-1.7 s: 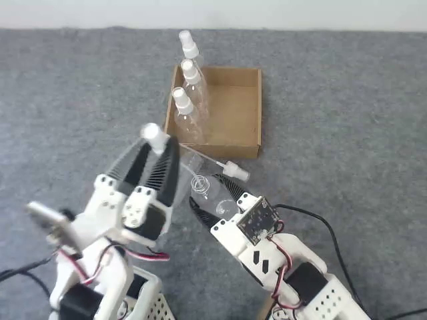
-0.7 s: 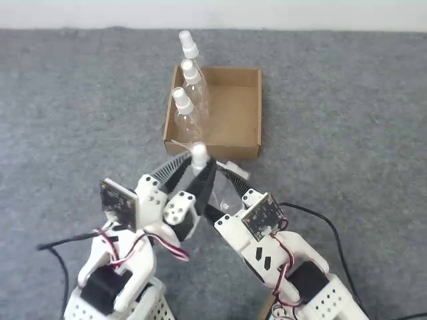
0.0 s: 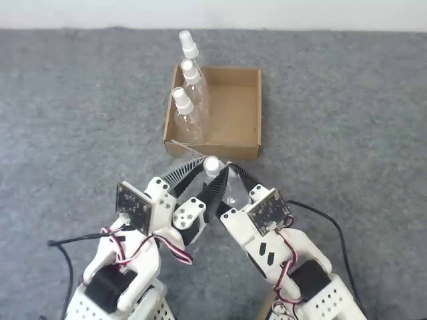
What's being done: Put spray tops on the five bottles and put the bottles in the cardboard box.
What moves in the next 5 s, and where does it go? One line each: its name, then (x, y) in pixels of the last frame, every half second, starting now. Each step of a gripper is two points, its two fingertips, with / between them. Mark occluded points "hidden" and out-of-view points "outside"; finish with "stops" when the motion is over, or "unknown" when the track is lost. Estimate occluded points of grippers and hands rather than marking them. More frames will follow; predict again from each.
white spray top with tube: (213, 171) (207, 164) (207, 165) (209, 169) (211, 167) (211, 166) (210, 173) (208, 183) (216, 191) (219, 195) (227, 193)
clear plastic bottle: (228, 189) (228, 188) (227, 190) (225, 191) (227, 189) (228, 189) (222, 194) (216, 200) (216, 195) (216, 194) (222, 191)
left gripper: (206, 157)/(228, 166) (194, 151)/(216, 159) (195, 152)/(216, 159) (200, 154)/(219, 162) (182, 151)/(209, 159) (135, 139)/(165, 140) (147, 141)/(175, 143) (175, 147)/(201, 153) (184, 151)/(208, 160) (185, 155)/(209, 164) (157, 157)/(182, 163)
right gripper: (204, 185)/(229, 163) (204, 185)/(228, 163) (202, 188)/(227, 166) (201, 189)/(225, 167) (203, 185)/(229, 165) (204, 184)/(230, 165) (199, 190)/(224, 169) (193, 197)/(218, 175) (194, 200)/(216, 175) (195, 202)/(216, 176) (202, 198)/(224, 174)

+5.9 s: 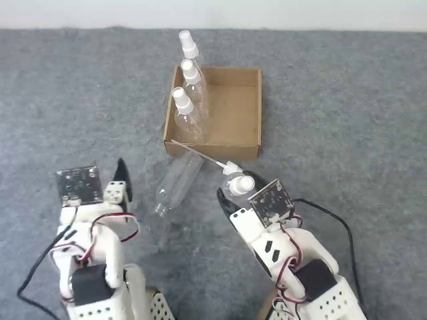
white spray top with tube: (242, 185) (250, 183) (264, 180) (251, 149) (246, 116) (241, 93) (234, 73) (232, 55) (232, 48) (230, 54) (231, 60)
clear plastic bottle: (236, 186) (242, 177) (250, 164) (241, 143) (240, 118) (236, 100) (232, 85) (231, 74) (230, 71) (229, 75) (229, 80)
left gripper: (94, 162)/(121, 158) (90, 175)/(115, 172) (91, 176)/(117, 173) (91, 176)/(117, 173) (91, 176)/(117, 173) (90, 182)/(116, 180) (89, 187)/(115, 184) stops
right gripper: (218, 188)/(243, 171) (223, 179)/(252, 160) (228, 169)/(261, 143) (220, 145)/(252, 120) (219, 117)/(252, 95) (217, 99)/(249, 82) (214, 86)/(244, 72) (215, 70)/(244, 61) (214, 63)/(243, 57) (215, 68)/(241, 61) (218, 73)/(242, 65)

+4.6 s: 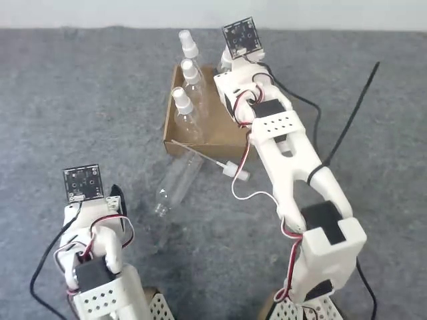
white spray top with tube: (230, 56) (231, 61) (230, 68) (239, 65) (242, 64) hidden hidden hidden (248, 53) stops
clear plastic bottle: (228, 77) (230, 81) (230, 87) (236, 85) (239, 85) hidden hidden (244, 84) hidden hidden (244, 84)
right gripper: (216, 70)/(241, 63) (218, 74)/(243, 66) (218, 78)/(242, 71) (223, 75)/(250, 70) (223, 77)/(253, 71) (225, 85)/(255, 77) (227, 89)/(258, 80) (227, 93)/(258, 82) (211, 114)/(240, 98) (183, 149)/(208, 131) (167, 175)/(188, 156)

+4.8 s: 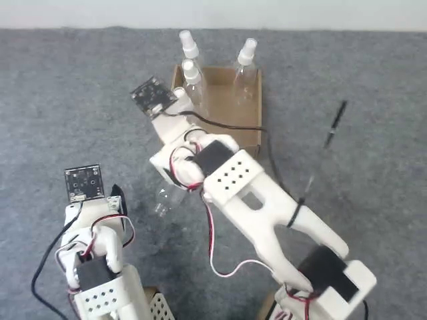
clear plastic bottle: (179, 182) (179, 182) (188, 187) (189, 188) (190, 190) (195, 190) (202, 189) (210, 189) hidden hidden hidden
white spray top with tube: hidden hidden hidden hidden hidden hidden hidden (220, 171) hidden hidden (215, 189)
right gripper: (167, 170)/(188, 150) (166, 181)/(188, 164) (177, 183)/(200, 169) (182, 191)/(200, 172) (188, 199)/(199, 174) (195, 203)/(200, 177) (202, 204)/(202, 179) (210, 206)/(204, 181) (216, 209)/(209, 184) (224, 207)/(220, 181) (234, 202)/(238, 177)

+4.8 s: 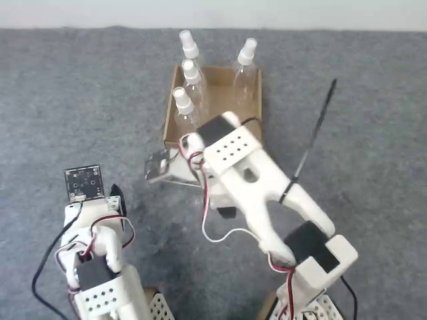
clear plastic bottle: hidden (252, 188) (275, 195) (274, 193) (273, 192) (271, 191) (269, 190) (270, 193) (272, 197) (276, 197) (279, 194)
right gripper: (230, 204)/(230, 178) (240, 199)/(250, 175) (262, 206)/(274, 181) (259, 202)/(274, 179) (258, 199)/(273, 178) (256, 198)/(272, 177) (254, 196)/(270, 176) (252, 197)/(271, 178) (253, 199)/(273, 181) (258, 197)/(280, 182) (262, 194)/(285, 180)

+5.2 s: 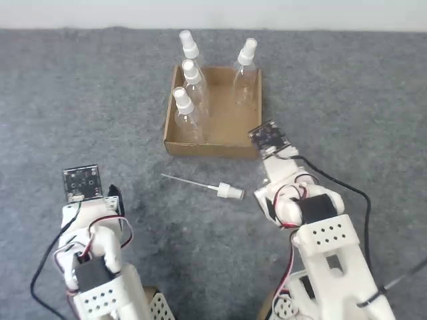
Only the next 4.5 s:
clear plastic bottle: (281, 193) (292, 186) hidden (330, 173) (332, 172) (336, 171) stops
left gripper: (87, 187)/(111, 185) (93, 180)/(117, 185) (117, 175)/(136, 188) (155, 177)/(168, 198) (182, 180)/(189, 204) (198, 181)/(200, 206) (214, 180)/(213, 205) (222, 181)/(220, 206) (225, 183)/(223, 200) (224, 186)/(223, 200)
right gripper: (264, 192)/(288, 179) (276, 183)/(302, 174) (294, 175)/(321, 171) (311, 168)/(338, 169) (319, 165)/(346, 169) (323, 164)/(350, 169) stops

